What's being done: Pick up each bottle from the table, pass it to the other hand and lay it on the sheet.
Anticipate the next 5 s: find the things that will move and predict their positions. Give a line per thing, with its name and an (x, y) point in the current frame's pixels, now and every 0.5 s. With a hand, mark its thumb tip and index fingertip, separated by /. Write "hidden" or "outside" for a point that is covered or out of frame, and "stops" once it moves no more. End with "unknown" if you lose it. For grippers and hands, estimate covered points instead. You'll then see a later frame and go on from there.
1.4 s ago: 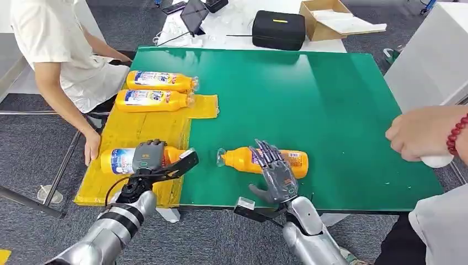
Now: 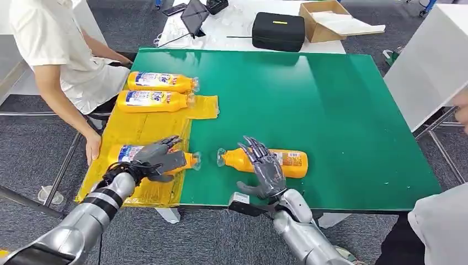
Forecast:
orange juice bottle: (151, 159) (151, 159) (151, 158) (151, 158) (151, 158) (151, 158) (152, 146) (154, 135) (154, 120) (153, 116) (153, 116)
orange juice bottle: (265, 161) (265, 161) (265, 161) (265, 161) (265, 159) (264, 157) (259, 158) (254, 160) (243, 159) (212, 156) (184, 154)
left robot hand: (173, 178)/(181, 140) (180, 182)/(193, 141) (187, 187)/(205, 146) (211, 193)/(211, 147) (221, 196)/(219, 150) (227, 198)/(224, 150) (226, 194)/(212, 146) (225, 190)/(200, 143) (224, 193)/(205, 154) (222, 184)/(200, 152) (213, 167)/(187, 135)
right robot hand: (238, 183)/(238, 143) (251, 184)/(254, 146) (269, 184)/(273, 146) (282, 179)/(293, 140) (284, 176)/(294, 141) (284, 174)/(290, 144) (280, 180)/(286, 150) (276, 187)/(282, 157) (262, 187)/(273, 153) (236, 184)/(244, 146) (210, 186)/(218, 148)
human hand on the left: (99, 152)/(94, 161) (98, 152)/(94, 161) (98, 152)/(94, 161) (99, 150)/(95, 160) (100, 150)/(95, 161) (102, 149)/(97, 160) (125, 138)/(127, 146) (148, 126)/(157, 132) (128, 126)/(130, 137) (110, 136)/(110, 148) (111, 137)/(110, 149)
human hand on the right: (457, 110)/(453, 101) outside (466, 31)/(453, 12) (438, 53)/(424, 41) (423, 65)/(413, 52) (417, 72)/(406, 59) outside outside outside outside outside

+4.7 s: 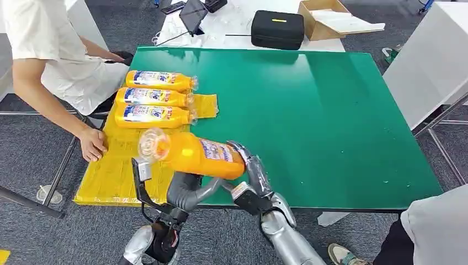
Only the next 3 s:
orange juice bottle: (196, 154) (175, 154) (175, 152) (172, 151) (168, 154) (164, 157) (167, 163)
left robot hand: (222, 178)/(195, 146) (207, 160)/(182, 128) (201, 155)/(184, 131) (194, 154)/(181, 133) (181, 158)/(175, 136) (168, 163)/(168, 138) (175, 166)/(173, 144)
right robot hand: (222, 182)/(228, 143) (202, 189)/(211, 152) (200, 192)/(207, 153) (205, 192)/(216, 150) (237, 184)/(266, 142) (269, 176)/(316, 134) (260, 172)/(304, 134)
human hand on the left: (105, 139)/(106, 151) (115, 135)/(113, 149) stops
human hand on the right: outside outside outside outside outside (418, 105)/(408, 115) (411, 119)/(402, 129)

